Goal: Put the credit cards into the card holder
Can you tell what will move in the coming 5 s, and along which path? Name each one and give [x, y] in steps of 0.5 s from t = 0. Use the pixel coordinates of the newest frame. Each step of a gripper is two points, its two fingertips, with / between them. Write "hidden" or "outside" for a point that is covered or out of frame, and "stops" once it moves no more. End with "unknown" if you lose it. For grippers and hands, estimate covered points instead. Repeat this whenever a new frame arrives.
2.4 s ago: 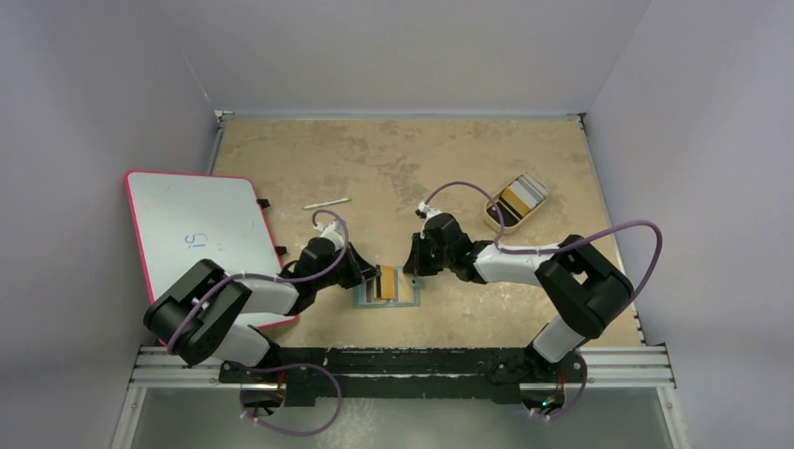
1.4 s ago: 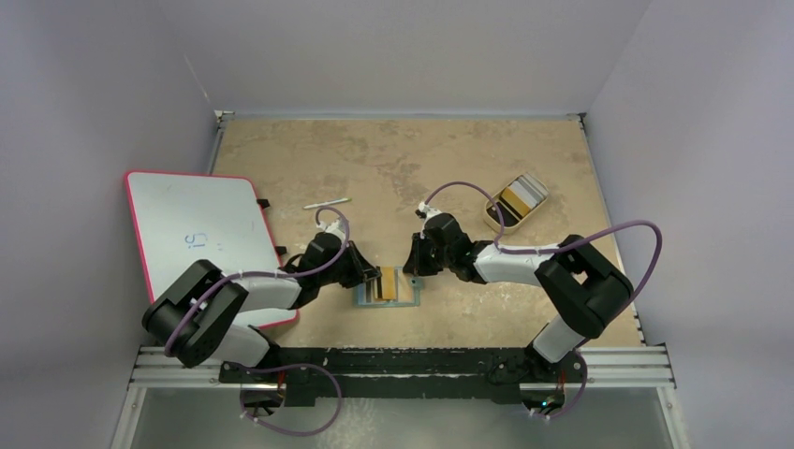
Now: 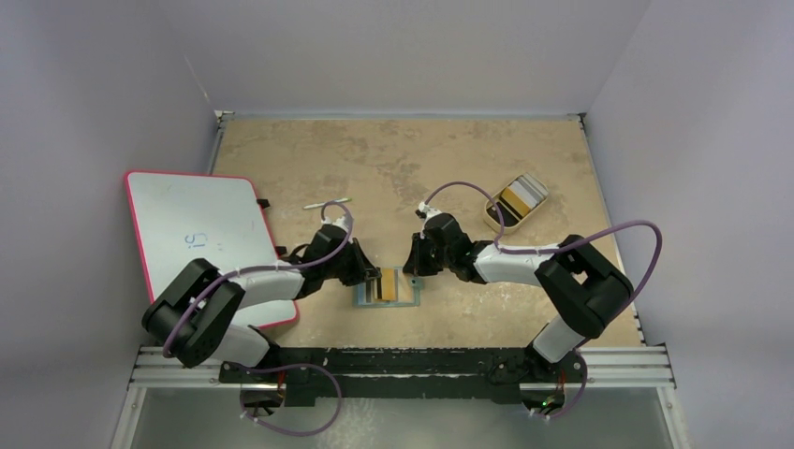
gold card with black stripe: [386, 284] [386, 285] [388, 286] [390, 287] [391, 287] [396, 287] [406, 288] [411, 290] stops
robot's left gripper: [379, 276]/[380, 276] [379, 276]/[380, 276] [382, 275]/[382, 275] [381, 273]/[388, 271] [375, 275]/[386, 271] [384, 276]/[395, 271] [392, 281]/[403, 276] [399, 278]/[410, 273] [374, 268]/[389, 264] [367, 277]/[383, 272] [371, 277]/[386, 273]
robot's right gripper: [404, 270]/[404, 270] [403, 270]/[404, 270] [407, 272]/[409, 272] [414, 275]/[418, 274] [417, 275]/[422, 275] [417, 277]/[422, 277] [416, 277]/[421, 277] [419, 275]/[424, 276] [420, 275]/[426, 275] [417, 270]/[423, 270] [411, 273]/[417, 273]

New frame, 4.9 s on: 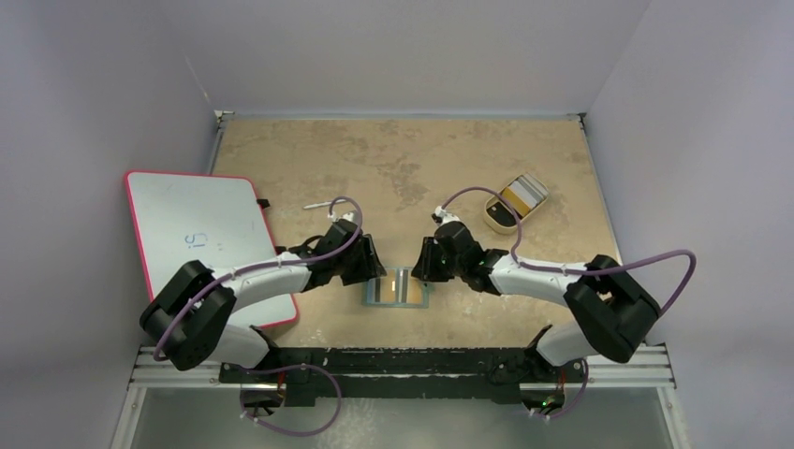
gold card with black stripe: [514, 203] [514, 203] [514, 203] hidden hidden hidden hidden hidden hidden hidden [493, 175]
robot's left gripper: [369, 276]/[384, 272] [383, 277]/[397, 273] [394, 271]/[400, 269] [391, 269]/[396, 268] [352, 243]/[368, 242] [328, 245]/[354, 246] [326, 245]/[351, 247] [326, 245]/[351, 247] [325, 245]/[351, 247] [323, 244]/[349, 245] [331, 250]/[355, 251]
robot's right gripper: [413, 273]/[418, 273] [407, 270]/[412, 270] [417, 266]/[424, 266] [456, 205]/[467, 205] [494, 184]/[505, 182] [509, 184]/[522, 181] [512, 195]/[527, 188] [519, 194]/[529, 189] [522, 192]/[525, 191] [521, 191]/[521, 191] [509, 172]/[509, 172]

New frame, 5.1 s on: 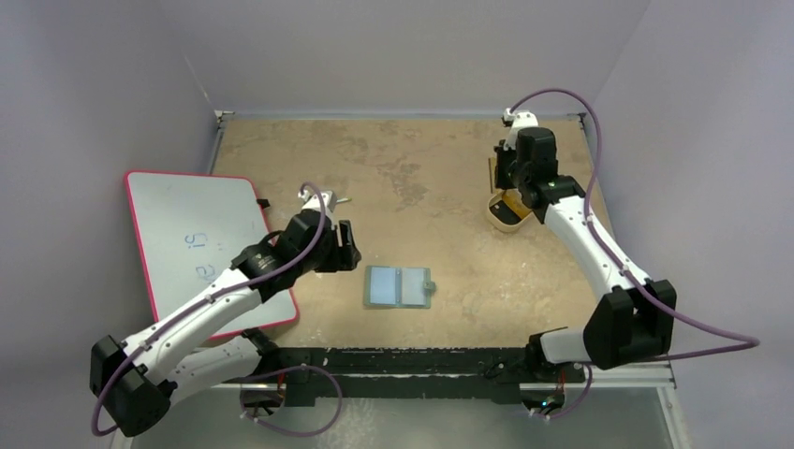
gold card with black stripe: [493, 175] [429, 209] [399, 250] [402, 265] [404, 275] [405, 284] [404, 286] [403, 288] [396, 285] [386, 281] [380, 278]
robot's left gripper: [336, 256]/[359, 255] [342, 276]/[361, 271] [343, 278]/[360, 273] [361, 285]/[371, 281] [367, 286]/[367, 286] [366, 287]/[366, 287] [366, 287]/[366, 287] [366, 287]/[366, 287] [365, 286]/[365, 286] [359, 282]/[360, 281] [357, 279]/[358, 279]
robot's right gripper: [496, 170]/[496, 170] [428, 201]/[428, 201] [404, 243]/[404, 243] [410, 262]/[410, 262] [412, 275]/[412, 275] [413, 276]/[413, 276] [415, 279]/[415, 279] [410, 280]/[410, 280] [407, 278]/[407, 278] [389, 273]/[389, 273] [384, 273]/[388, 274]

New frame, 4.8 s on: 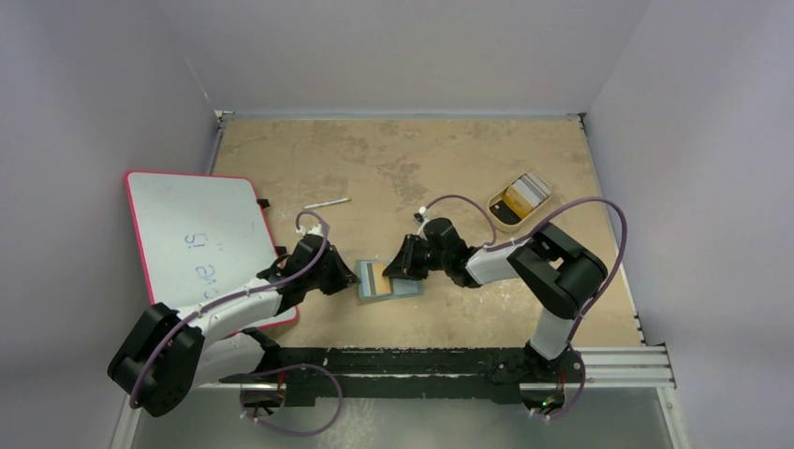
robot's right gripper: [383, 273]/[386, 274] [385, 271]/[392, 273] [375, 271]/[382, 272] [381, 265]/[388, 264] [401, 262]/[411, 260] [404, 267]/[417, 265] [415, 270]/[421, 269] [423, 268]/[426, 268] stops

